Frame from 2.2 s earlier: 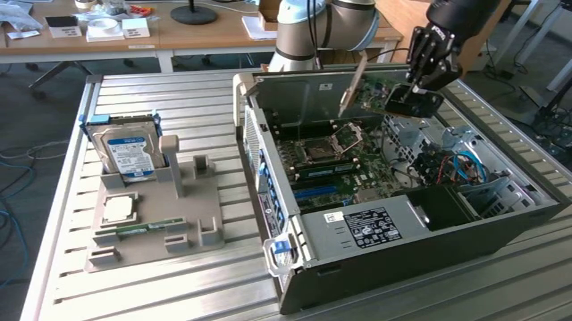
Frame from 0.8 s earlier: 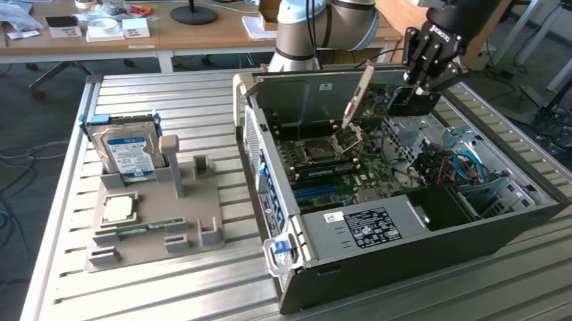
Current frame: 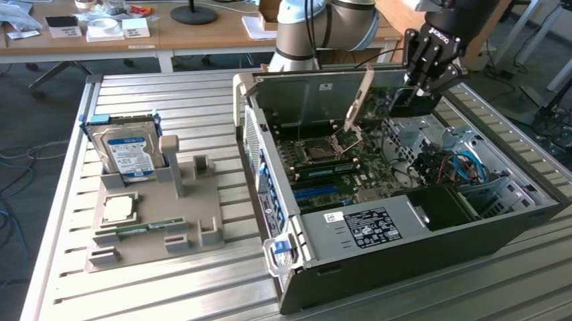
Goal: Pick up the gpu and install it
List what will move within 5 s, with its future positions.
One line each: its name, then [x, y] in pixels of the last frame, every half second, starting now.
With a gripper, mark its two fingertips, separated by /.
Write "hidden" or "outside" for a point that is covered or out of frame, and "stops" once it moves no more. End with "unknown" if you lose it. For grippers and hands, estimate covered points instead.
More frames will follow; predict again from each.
green graphics card: [394, 102] [394, 103] [391, 104] [387, 106] [381, 109] [376, 113] [373, 115] [371, 117] stops
gripper: [406, 98]/[411, 104] [405, 99]/[410, 105] [403, 100]/[408, 106] [397, 102]/[402, 108] [392, 104]/[397, 111] [386, 108]/[391, 114] [382, 111]/[386, 118] [382, 112]/[386, 119] stops

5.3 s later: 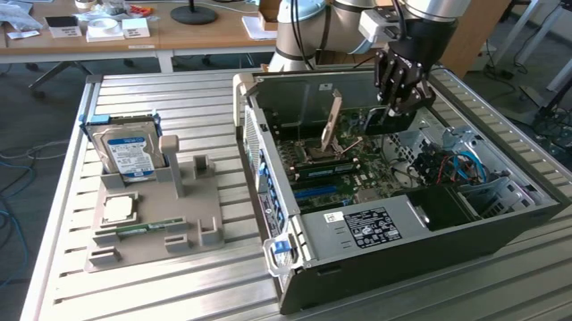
green graphics card: [369, 120] [368, 124] [367, 126] [367, 127] [366, 128] stops
gripper: [380, 117]/[385, 123] [379, 120]/[383, 126] [377, 122]/[382, 128] [376, 123]/[381, 129] [377, 124]/[381, 131] stops

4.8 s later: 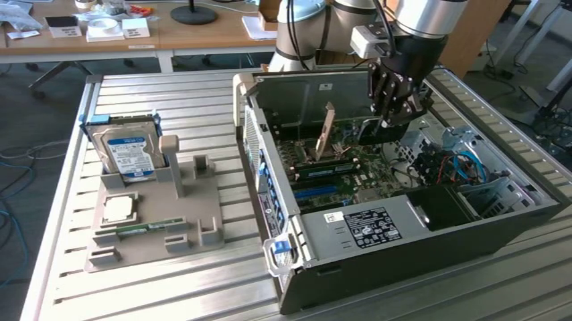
green graphics card: [364, 131] [363, 132] [362, 132] [362, 133] [361, 134] [357, 137] [353, 140] [350, 143] [349, 145] stops
gripper: [374, 127]/[378, 133] [374, 127]/[378, 133] [374, 127]/[378, 133] [373, 127]/[378, 134] [371, 129]/[376, 136] [368, 132]/[372, 138] [363, 136]/[367, 142] [360, 138]/[364, 145] [359, 139]/[363, 146] stops

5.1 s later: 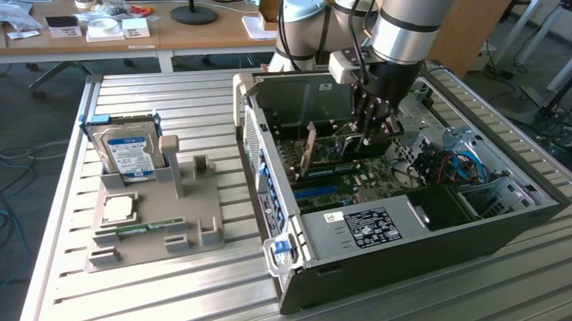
green graphics card: [348, 148] [347, 149] [347, 151] [346, 154] [345, 156] [344, 157] [343, 158] stops
gripper: [358, 143]/[362, 150] [357, 145]/[361, 152] [356, 146]/[360, 153] [355, 149]/[359, 156] [354, 151]/[358, 158] [354, 152]/[357, 158] [352, 152]/[356, 159] [352, 153]/[356, 160] stops

